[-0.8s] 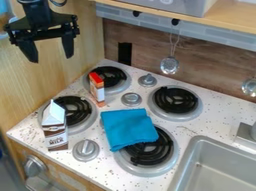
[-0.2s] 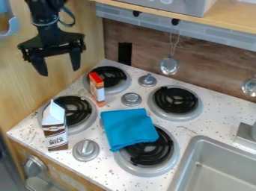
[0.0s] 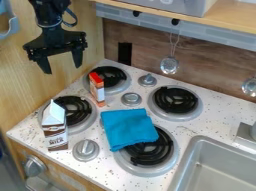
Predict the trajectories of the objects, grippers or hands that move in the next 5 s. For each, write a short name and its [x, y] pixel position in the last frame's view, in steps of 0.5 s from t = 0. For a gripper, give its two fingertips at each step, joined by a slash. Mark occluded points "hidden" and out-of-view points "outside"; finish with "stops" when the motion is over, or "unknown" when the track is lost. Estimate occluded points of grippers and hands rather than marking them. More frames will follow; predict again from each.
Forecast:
small orange box: [97, 89] [97, 89] [97, 89] [97, 89] [96, 89] [97, 87] [98, 81] [102, 79] [129, 97] [158, 105] [185, 106]
black robot gripper: [49, 73]/[78, 67] [73, 79]/[99, 72] [82, 83]/[106, 75] [85, 83]/[105, 77] [88, 83]/[103, 79] [90, 81]/[103, 77] [90, 74]/[102, 70] [93, 69]/[106, 65] [120, 87]/[134, 85] [150, 95]/[166, 95] [178, 96]/[193, 97]

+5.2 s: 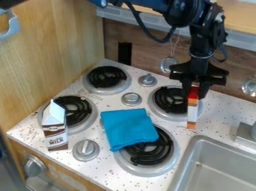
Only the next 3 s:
small orange box: [193, 107] [194, 109] [190, 113] [187, 115] stops
black robot gripper: [186, 96]/[201, 98] [186, 100]/[201, 103] [183, 104]/[197, 108] [179, 106]/[195, 112] [171, 107]/[196, 117] [170, 94]/[197, 103] [164, 87]/[191, 95]

